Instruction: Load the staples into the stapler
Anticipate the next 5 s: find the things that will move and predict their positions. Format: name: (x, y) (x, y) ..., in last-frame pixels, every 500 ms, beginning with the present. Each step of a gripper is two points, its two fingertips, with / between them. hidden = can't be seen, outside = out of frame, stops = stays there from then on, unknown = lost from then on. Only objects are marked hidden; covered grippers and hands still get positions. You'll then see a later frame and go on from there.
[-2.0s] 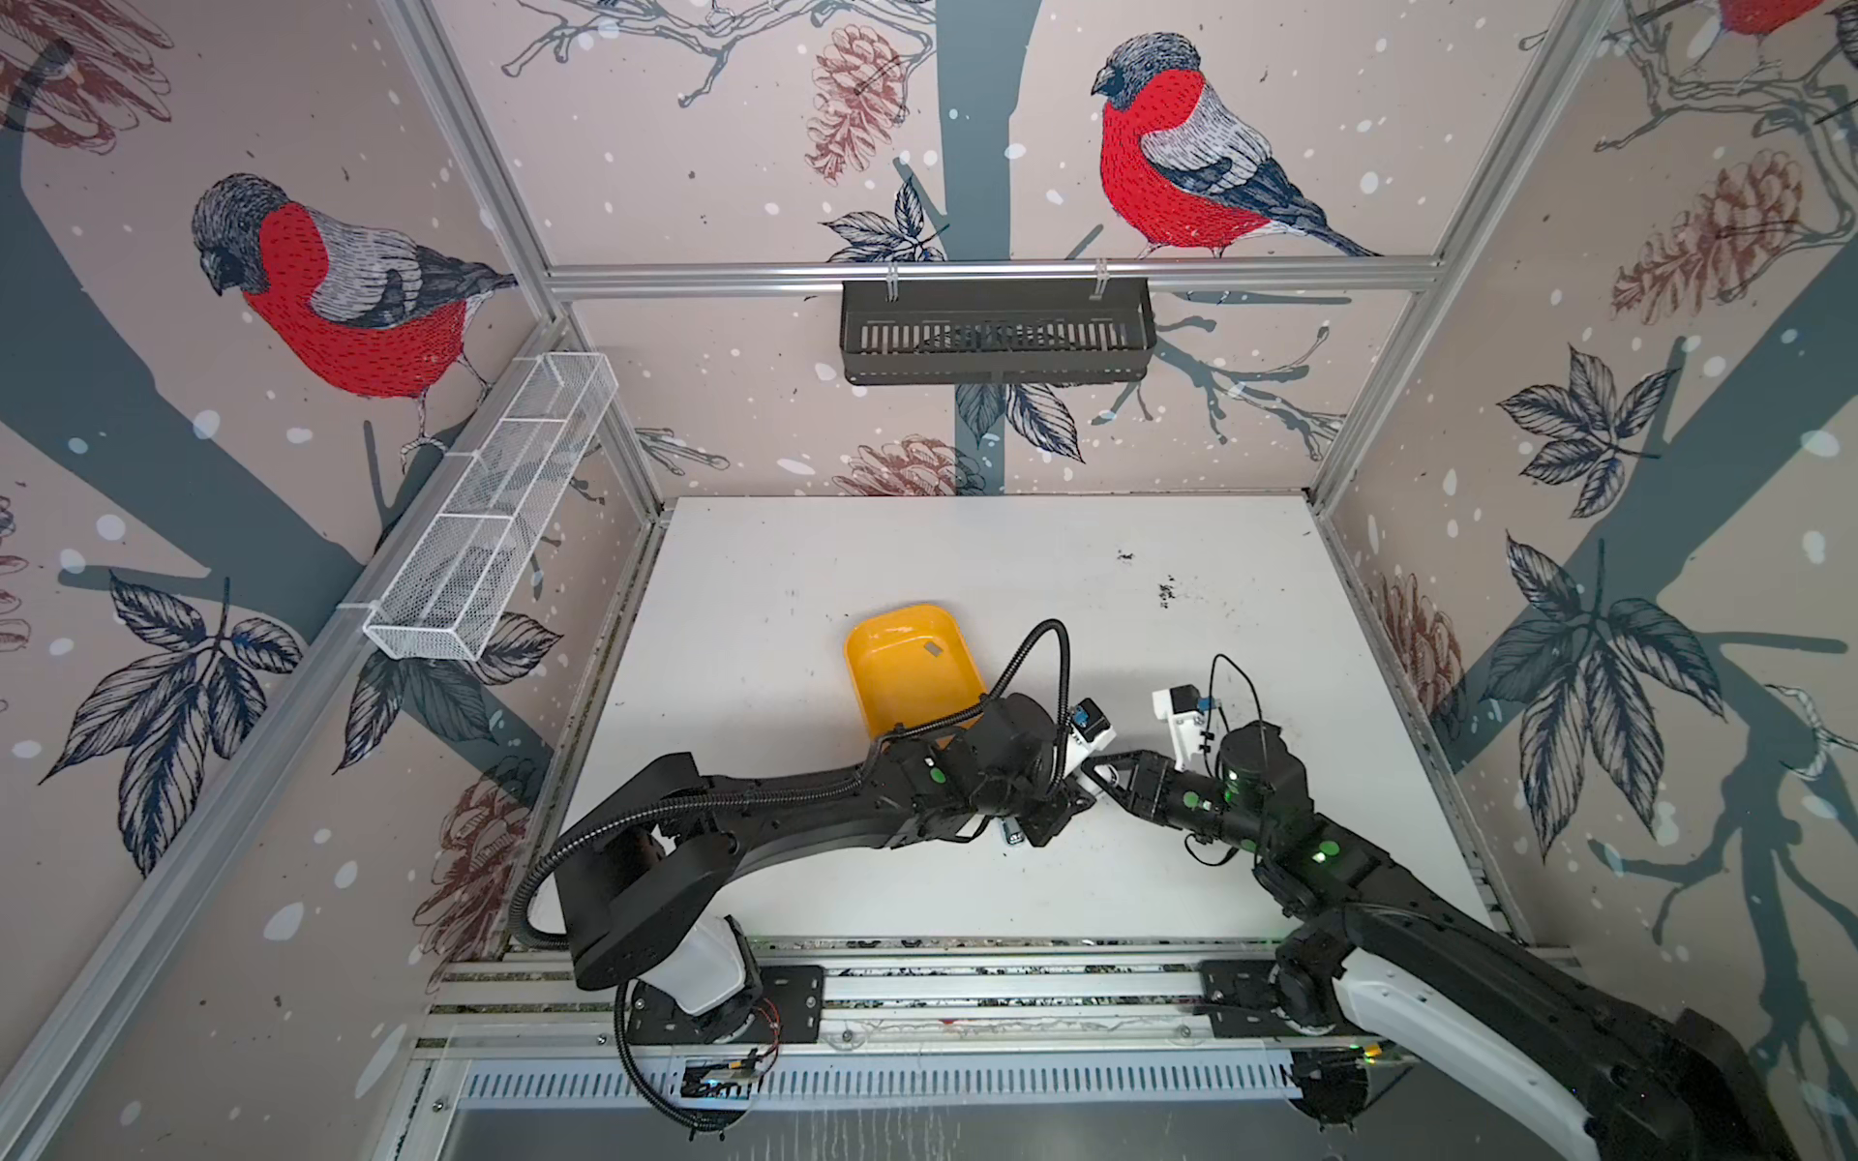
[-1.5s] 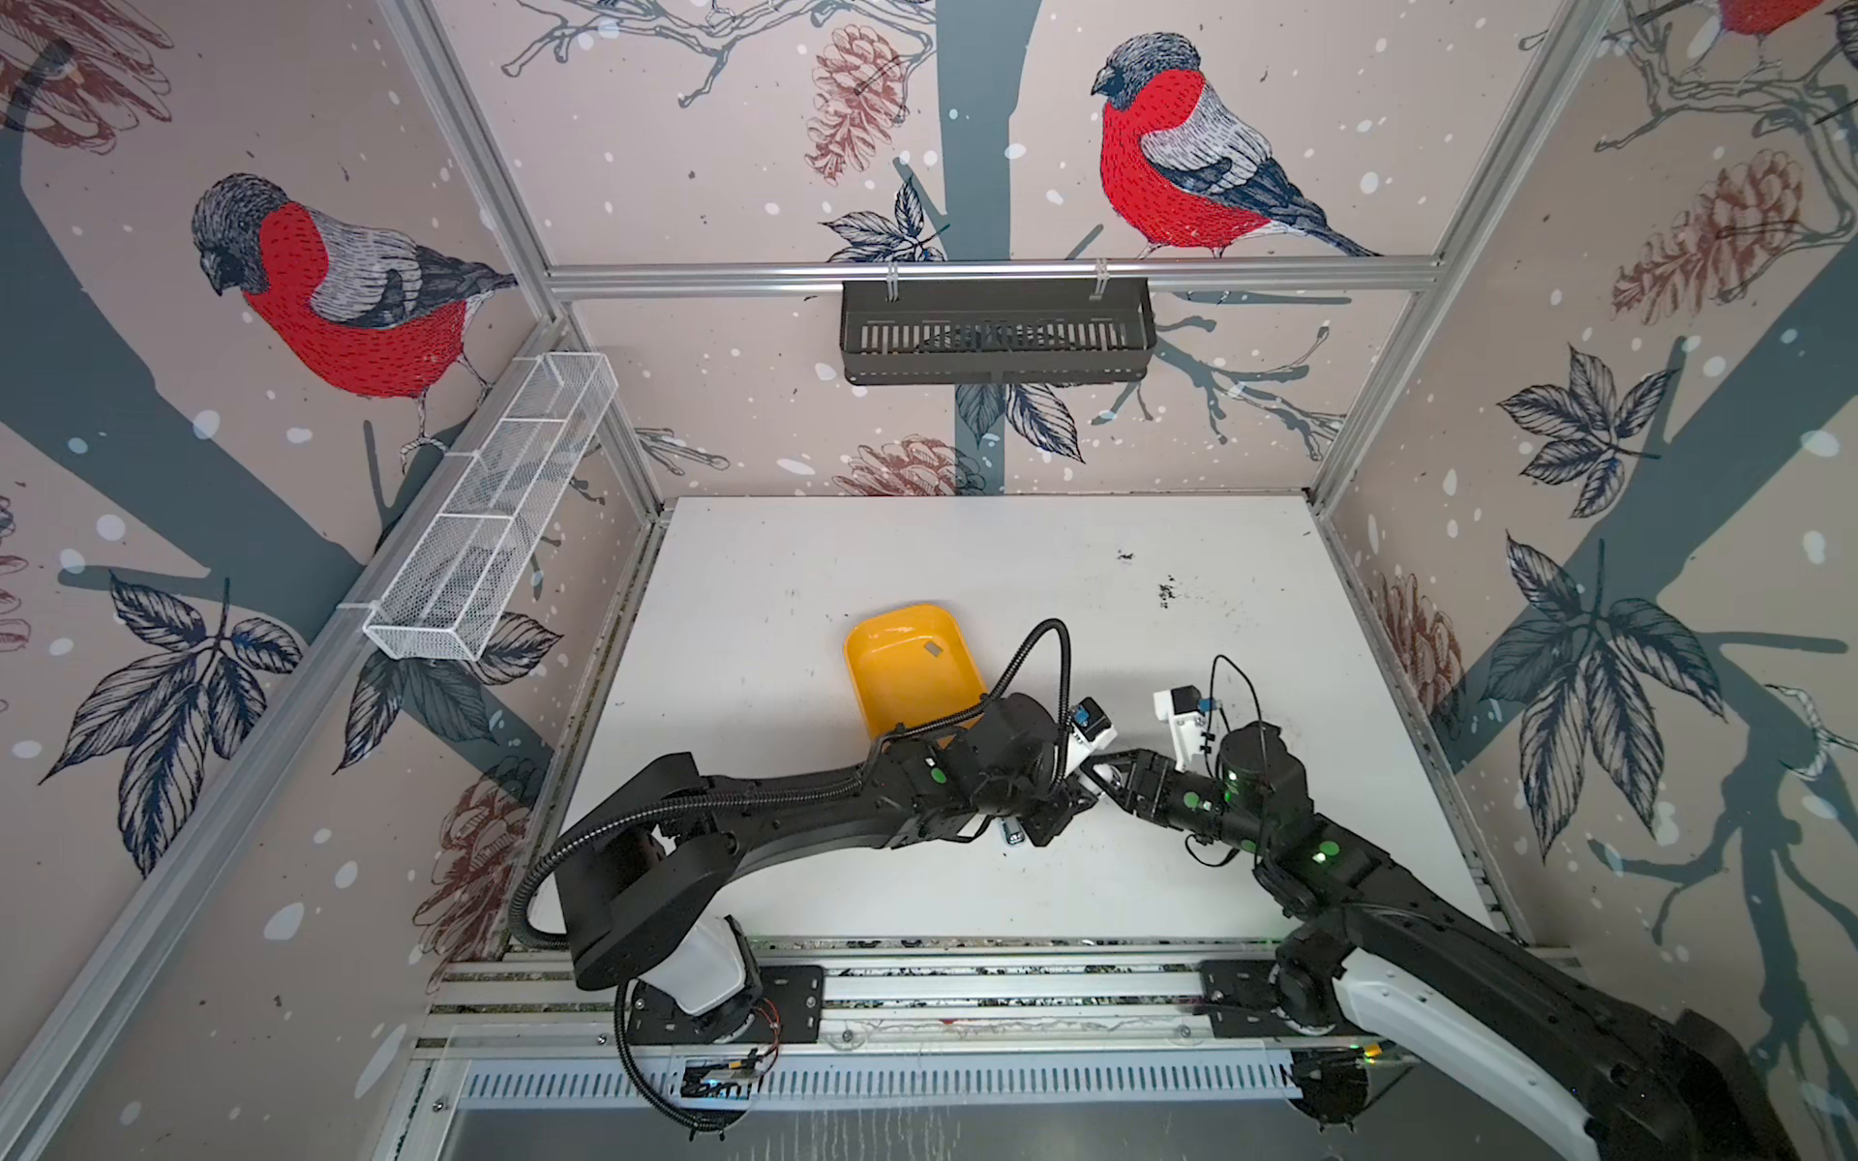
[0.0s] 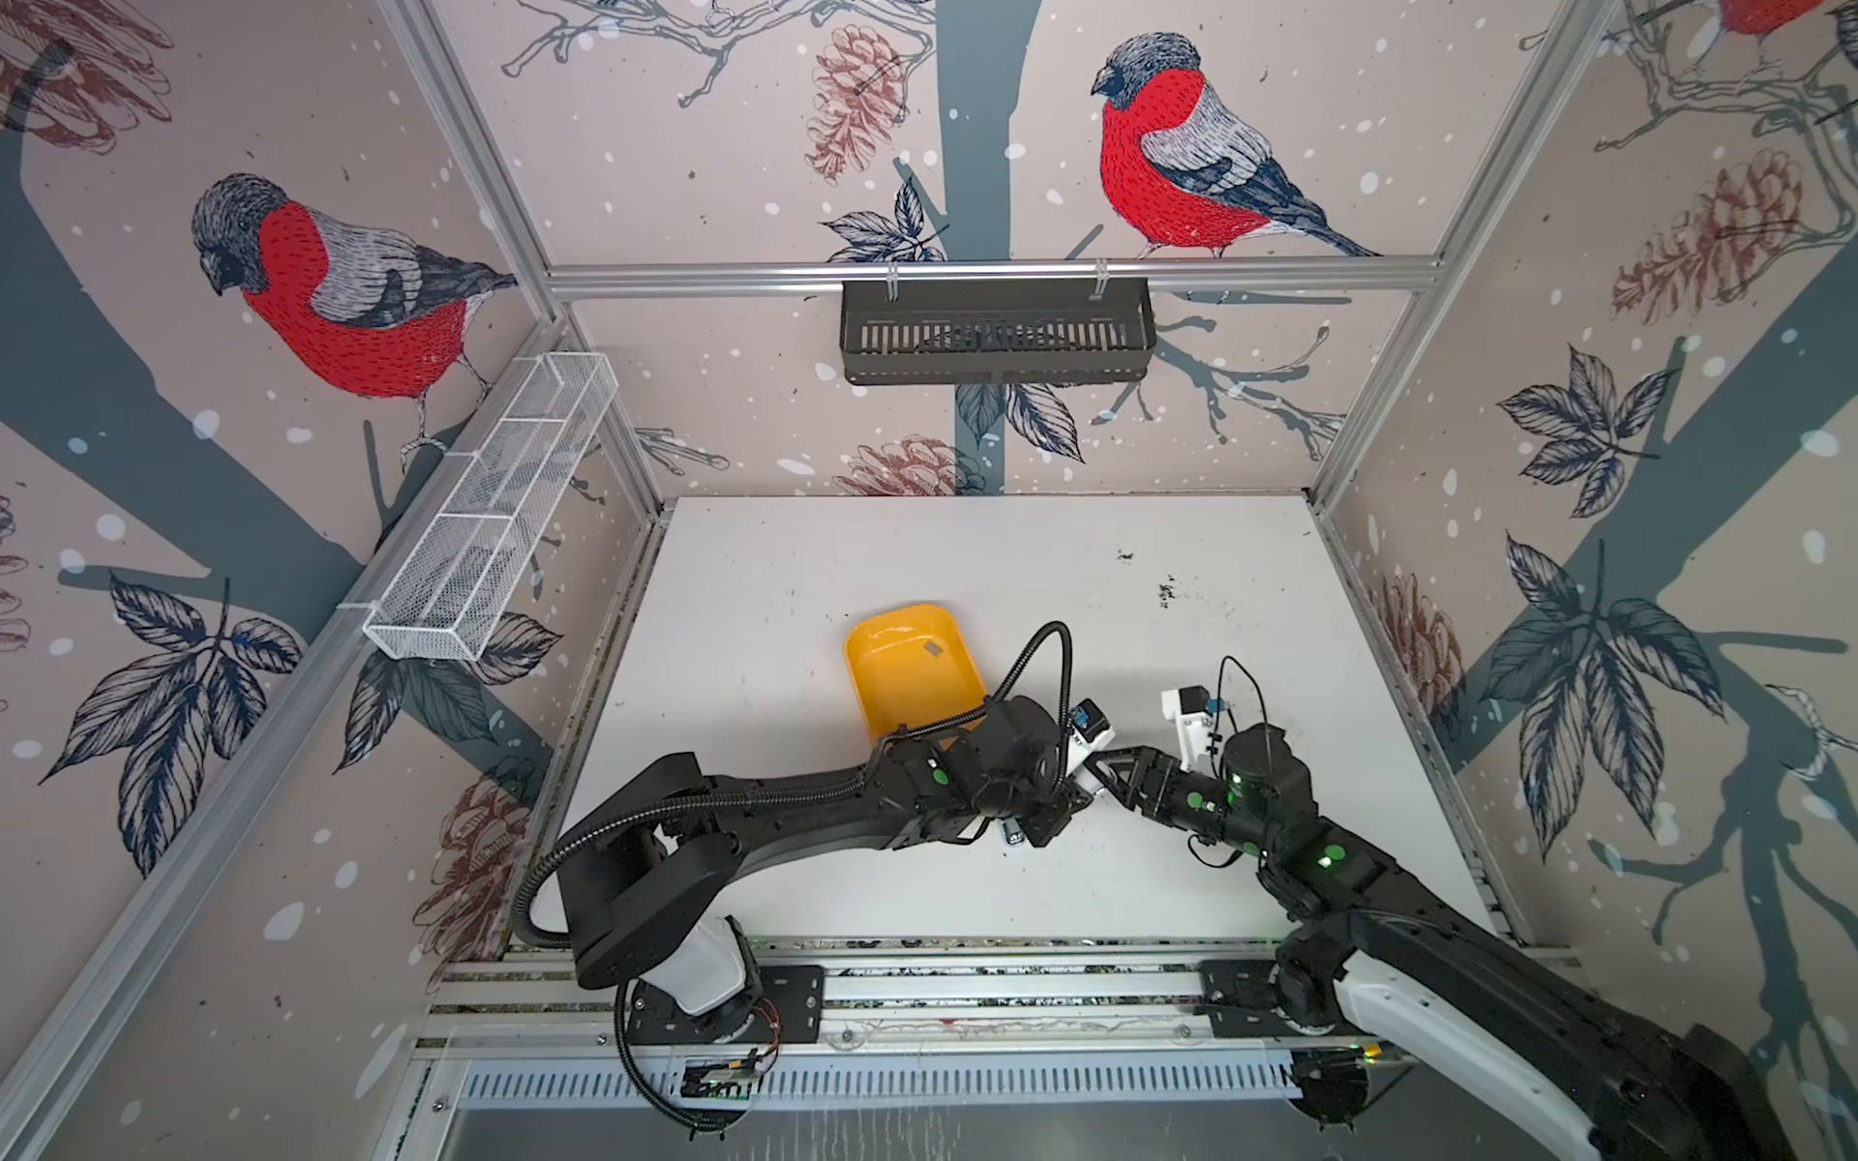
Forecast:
robot's left gripper: (1078, 786)/(1090, 802) (1084, 775)/(1097, 791) (1088, 778)/(1100, 793) (1087, 775)/(1102, 797) (1074, 759)/(1095, 786) (946, 742)/(976, 758) (898, 761)/(931, 770) (918, 771)/(946, 780) (937, 784)/(961, 793) (947, 827)/(970, 837) (956, 810)/(973, 815)
robot's right gripper: (1086, 758)/(1107, 769) (1133, 737)/(1172, 756) (1149, 749)/(1193, 769) (1145, 755)/(1188, 772) (1105, 788)/(1148, 792) (1023, 835)/(1076, 817) (994, 839)/(1033, 825) (1018, 832)/(1051, 823) (1030, 813)/(1052, 809) (1024, 781)/(1040, 777) (1033, 795)/(1040, 793)

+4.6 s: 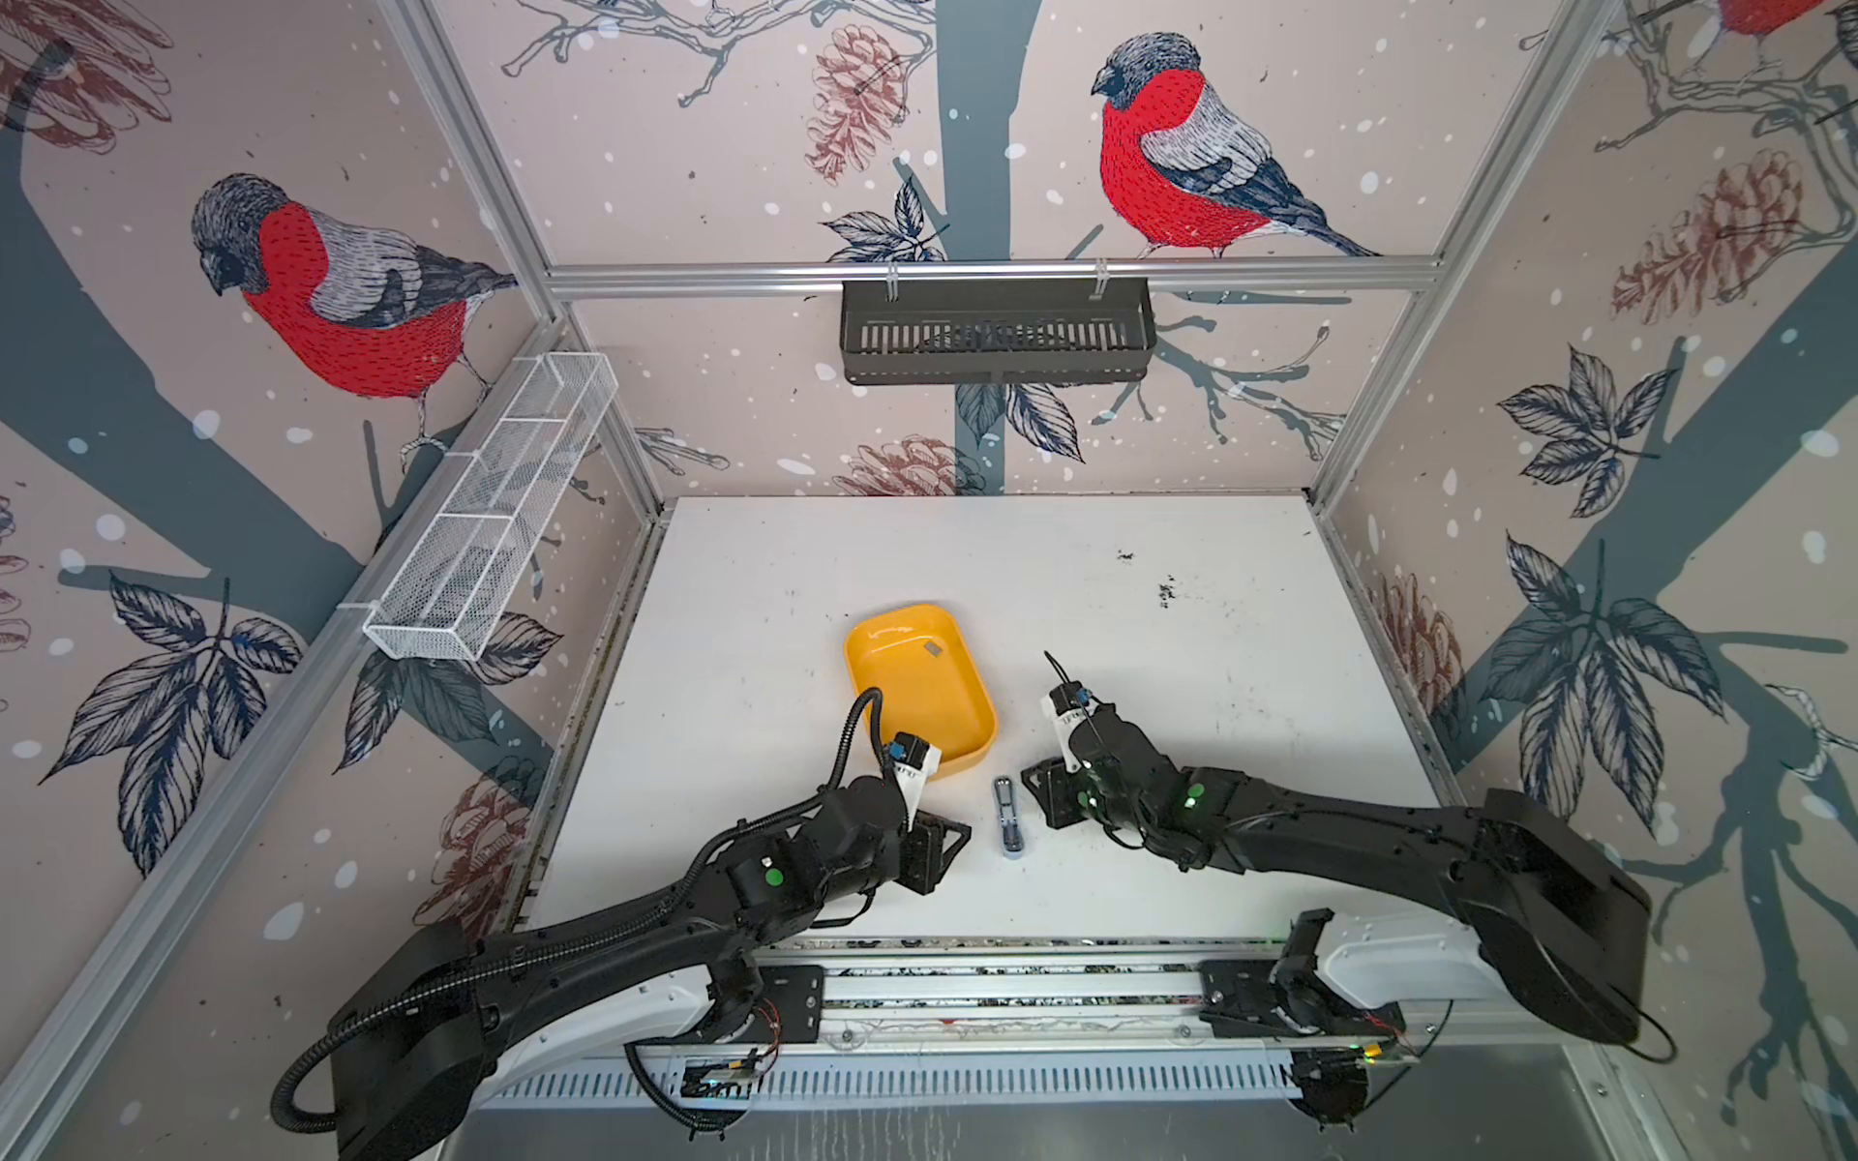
robot's left gripper: (948, 824)/(969, 833) (956, 811)/(971, 816) (960, 797)/(976, 802) (980, 779)/(999, 789) (987, 773)/(1001, 782) (984, 780)/(993, 785) stops
robot's right gripper: (1022, 777)/(1036, 774) (1038, 800)/(1044, 798) (1059, 788)/(1071, 787) (1025, 844)/(1058, 829) (1031, 855)/(1062, 841) (1040, 844)/(1063, 834) (1047, 821)/(1072, 814) (1082, 811)/(1097, 811) (1054, 807)/(1066, 807) (1036, 797)/(1047, 796) (1019, 798)/(1028, 797)

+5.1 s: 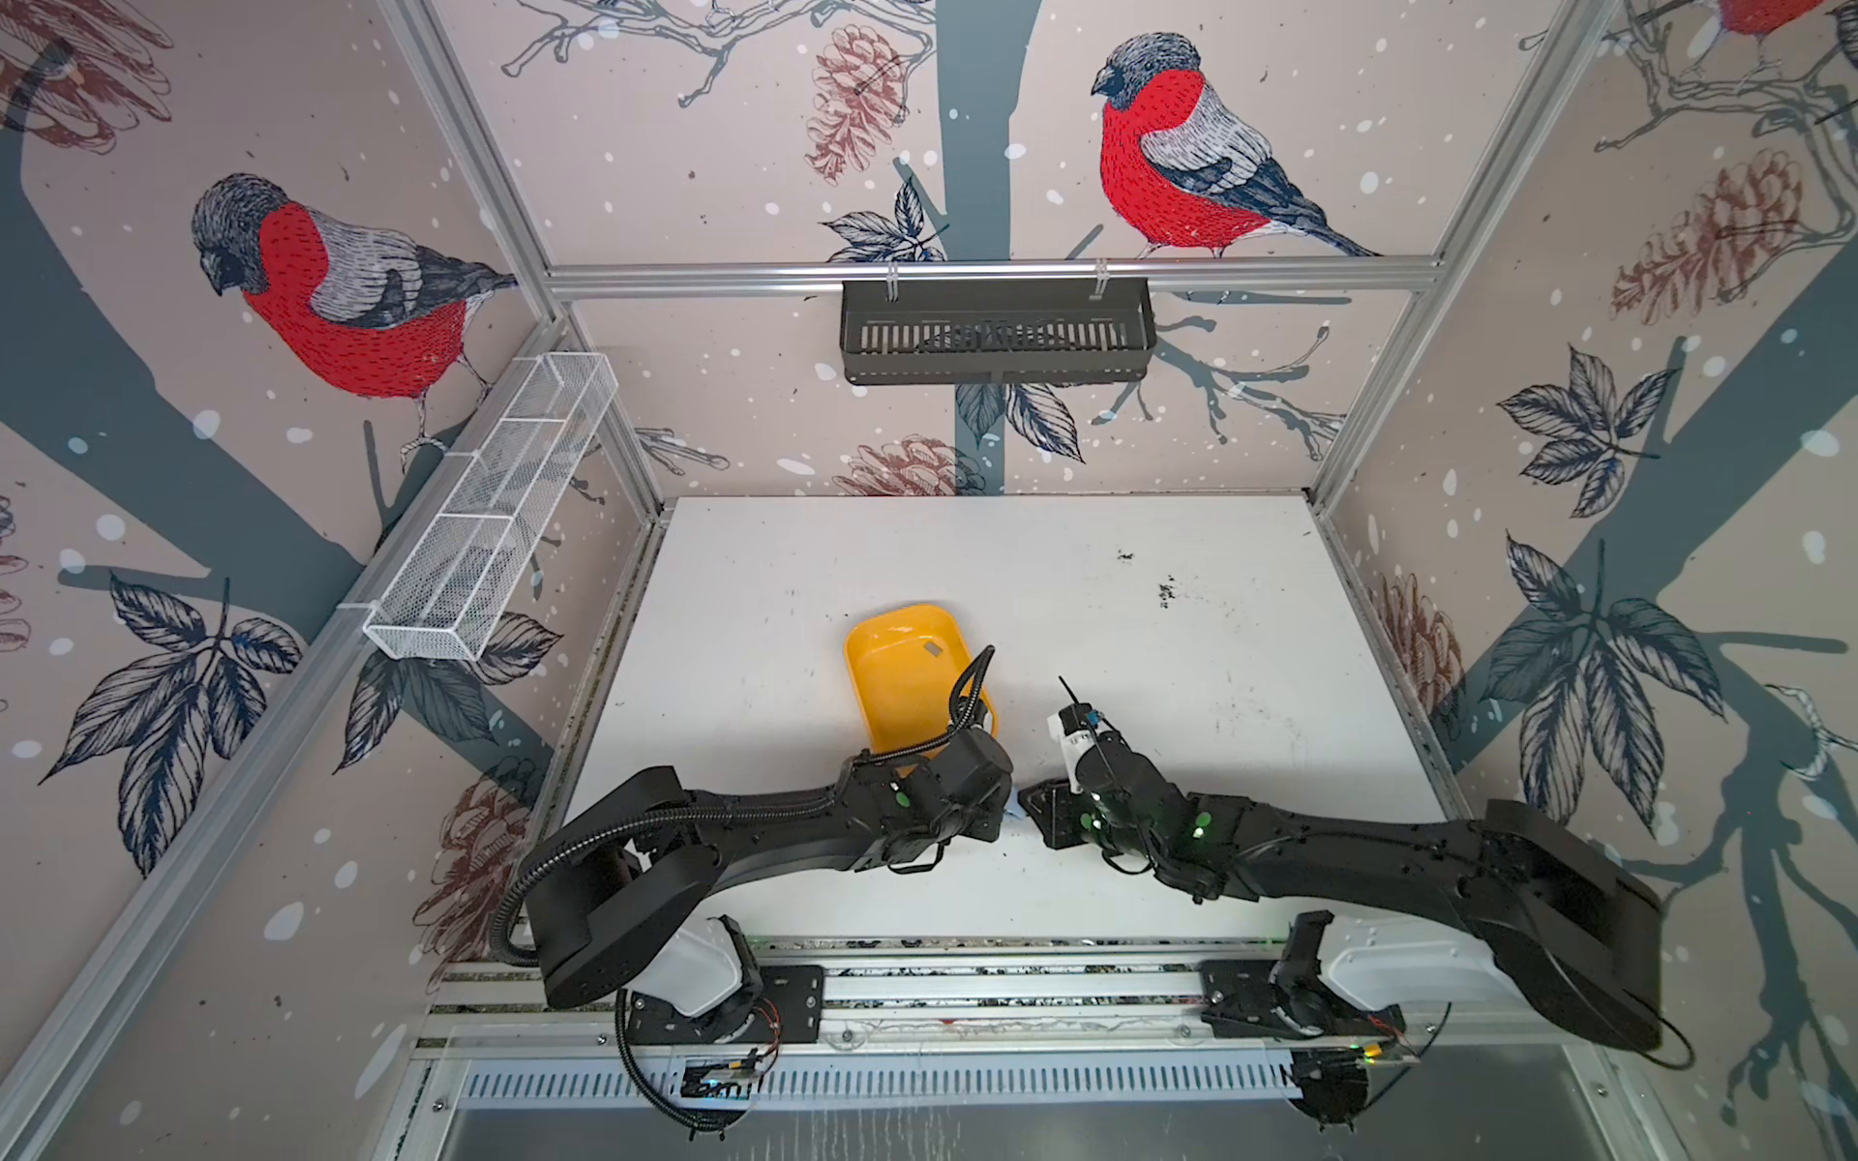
robot's left gripper: (984, 791)/(987, 792) (970, 795)/(989, 800) (942, 790)/(963, 794) (929, 791)/(953, 794) (926, 796)/(947, 797) (929, 795)/(969, 796) (958, 799)/(995, 796) (968, 800)/(991, 798) stops
robot's right gripper: (1019, 797)/(1030, 796) (1037, 812)/(1055, 805) (1014, 829)/(1042, 805) (1001, 835)/(1023, 807) (1003, 834)/(1016, 816) (997, 830)/(1007, 815) stops

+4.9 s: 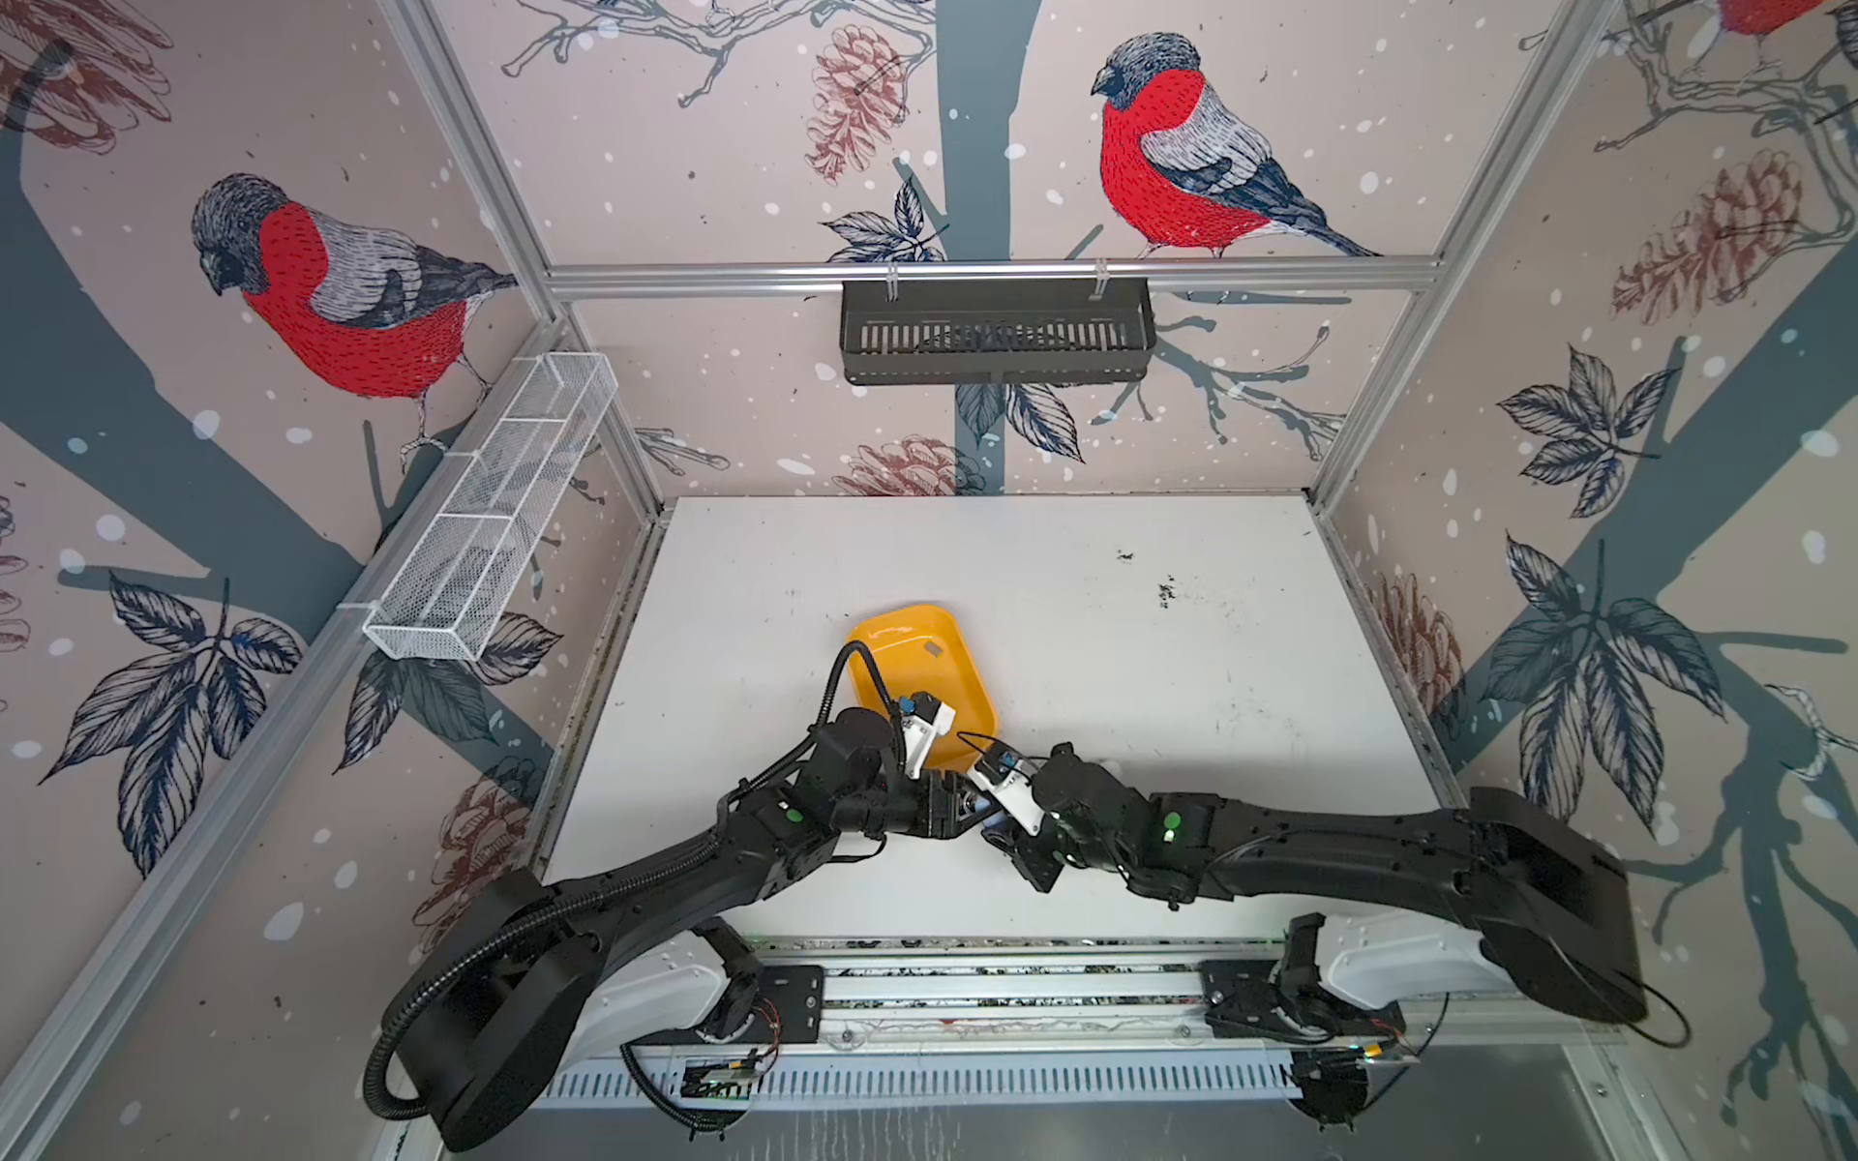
robot's left gripper: (977, 802)/(1000, 804) (979, 804)/(996, 805) (976, 803)/(998, 805) (912, 770)/(967, 769) (881, 764)/(940, 762) (879, 763)/(938, 761) (879, 763)/(938, 762) (884, 766)/(941, 767) (850, 733)/(915, 734) (735, 680)/(813, 668) (716, 685)/(790, 678)
robot's right gripper: (984, 835)/(995, 819) (985, 837)/(996, 821) (984, 836)/(995, 820) (1003, 830)/(1015, 816) (1021, 841)/(1035, 829) (1015, 838)/(1029, 825) (1016, 841)/(1034, 824) (1011, 835)/(1035, 812) (1026, 777)/(1081, 745) (1167, 650)/(1242, 657) (1243, 665)/(1320, 686)

